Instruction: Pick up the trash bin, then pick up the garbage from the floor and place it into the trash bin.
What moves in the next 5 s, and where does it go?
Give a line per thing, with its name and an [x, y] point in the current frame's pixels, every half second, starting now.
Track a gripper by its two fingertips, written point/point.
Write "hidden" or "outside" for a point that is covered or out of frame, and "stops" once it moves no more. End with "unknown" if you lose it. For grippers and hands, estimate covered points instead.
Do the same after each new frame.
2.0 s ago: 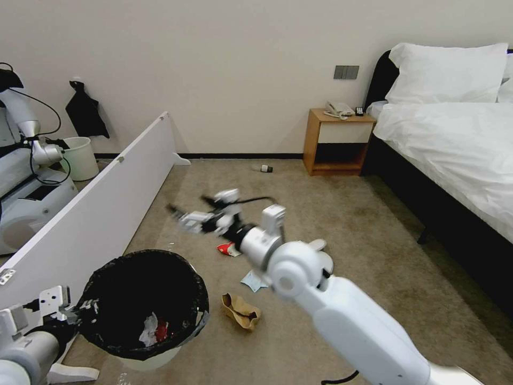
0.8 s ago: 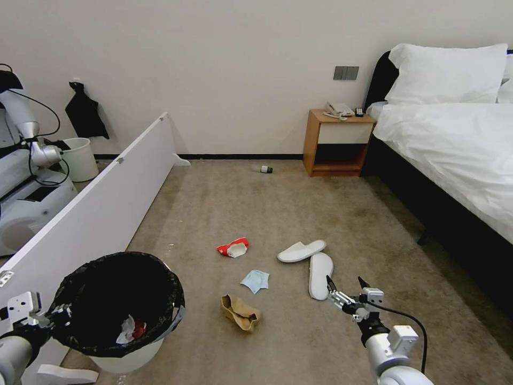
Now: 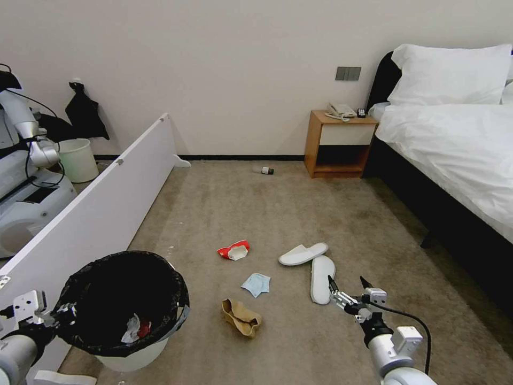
white trash bin with black liner: [123, 309] [124, 309] [125, 307] [126, 307] [127, 306] [129, 306] [135, 307] stops
crumpled brown paper bag: [241, 318] [241, 318] [240, 325] [240, 332] [240, 339] [240, 344] stops
white slipper: [323, 280] [323, 280] [324, 286] [326, 290] [327, 295] stops
white slipper: [303, 254] [303, 254] [304, 258] [305, 263] [306, 267] stops
robot's left gripper: [74, 303]/[76, 302] [76, 302]/[77, 301] [77, 300]/[79, 300] [77, 300]/[79, 300] [77, 300]/[78, 300] [80, 299]/[81, 298] [88, 299]/[89, 298] stops
robot's right gripper: [361, 280]/[329, 279] [361, 280]/[329, 279] [361, 280]/[329, 279] [360, 281]/[329, 280] [353, 287]/[322, 289] [316, 308]/[288, 319] [281, 323]/[255, 338] [265, 324]/[240, 340] [262, 329]/[238, 344] [256, 330]/[232, 345] [258, 331]/[235, 346]

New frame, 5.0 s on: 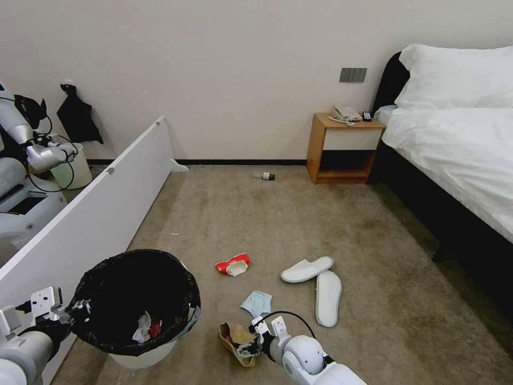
robot's right gripper: [258, 331]/[235, 346] [254, 331]/[231, 347] [255, 331]/[232, 346] [253, 331]/[233, 344] [239, 333]/[234, 336] [245, 326]/[232, 334] [244, 325]/[220, 342] [244, 328]/[222, 346] [245, 330]/[222, 347] [242, 333]/[220, 351] [243, 336]/[221, 355]

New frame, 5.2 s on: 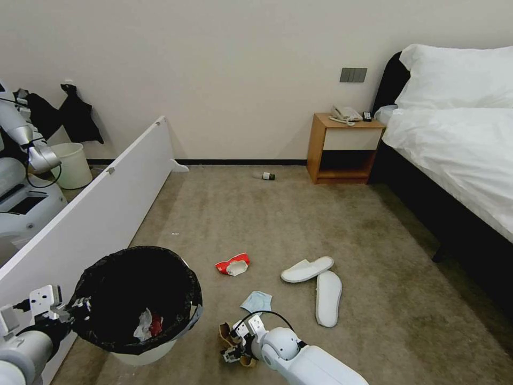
white trash bin with black liner: [136, 304] [136, 304] [139, 306] [142, 309] [145, 311] [149, 312] [150, 310] [147, 309] stops
crumpled brown paper bag: [240, 344] [240, 345] [237, 316] [235, 287] [223, 252] [171, 210] [113, 236] [116, 267] [127, 274] [130, 280] [145, 313]
robot's left gripper: [89, 296]/[91, 295] [89, 296]/[91, 295] [89, 296]/[91, 295] [91, 297]/[92, 296] [101, 299]/[103, 299] [104, 300]/[105, 300] [105, 299]/[107, 298] [103, 297]/[105, 296] stops
robot's right gripper: [242, 338]/[222, 355] [236, 343]/[228, 349] [233, 347]/[233, 347] [224, 308]/[223, 308] [224, 249]/[224, 249] [155, 203]/[155, 203] [106, 237]/[106, 237] [108, 267]/[108, 267] [120, 274]/[120, 274] [132, 266]/[122, 279] [142, 263]/[119, 294]

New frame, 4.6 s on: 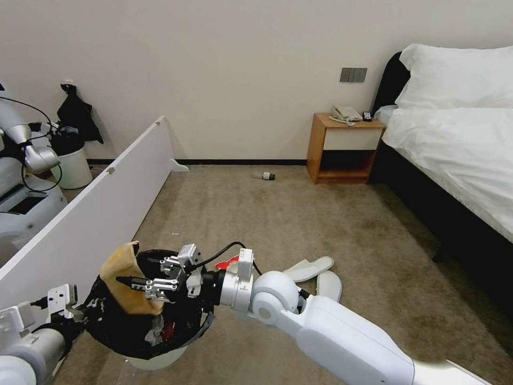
white trash bin with black liner: [148, 308] [146, 307] [144, 305] [132, 304] [131, 306] [138, 312] [141, 313] [144, 314] stops
crumpled brown paper bag: [131, 281] [148, 321] [148, 320] [139, 320] [138, 322] [144, 326] [147, 328] [149, 329] stops
white slipper: [329, 298] [329, 298] [329, 298] [329, 298] [329, 298] [329, 298] [329, 303] [330, 308] [333, 319] [336, 330] [339, 340]
white slipper: [306, 270] [306, 270] [306, 270] [306, 270] [306, 270] [306, 270] [307, 274] [307, 278] [309, 287] [311, 296] [313, 303]
robot's left gripper: [104, 297]/[106, 296] [101, 296]/[103, 295] [99, 294]/[101, 293] [87, 293]/[89, 293] [83, 298]/[85, 297] [92, 302]/[94, 301] [100, 304]/[102, 303] stops
robot's right gripper: [135, 265]/[122, 281] [144, 260]/[119, 295] [172, 264]/[149, 298] [250, 196]/[226, 211] [338, 221]/[309, 226] [402, 268]/[366, 267] [439, 283]/[398, 280] stops

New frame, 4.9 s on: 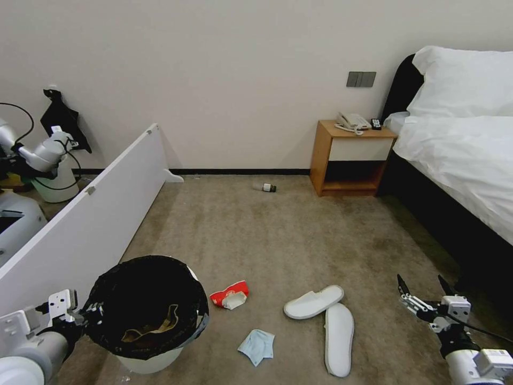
robot's right gripper: [440, 280]/[400, 279] [428, 290]/[388, 290] [377, 294]/[342, 295] [346, 313]/[314, 316] [335, 320]/[305, 322] [326, 311]/[297, 311] [324, 311]/[295, 312] [336, 318]/[308, 321] [342, 323]/[313, 326] [346, 325]/[317, 328] [350, 327]/[322, 330]

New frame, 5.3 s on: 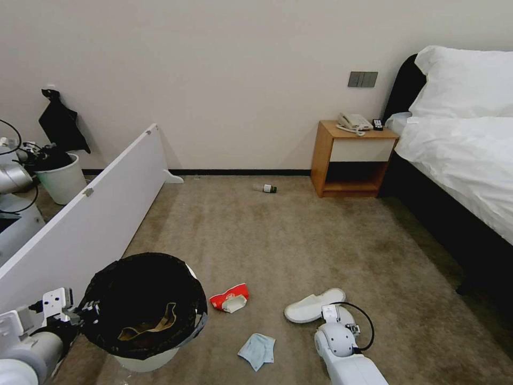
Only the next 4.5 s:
white slipper: [341, 344] [341, 344] [344, 342] [356, 321] [369, 299] [318, 226] [251, 139] [157, 137] [141, 184] [143, 211]
robot's right gripper: [353, 328]/[325, 330] [355, 328]/[327, 331] [350, 329]/[335, 330] [343, 328]/[343, 328] [363, 302]/[362, 302] [360, 212]/[359, 212] [267, 127]/[267, 127] [158, 133]/[158, 134] [150, 185]/[150, 185] [150, 206]/[150, 207]

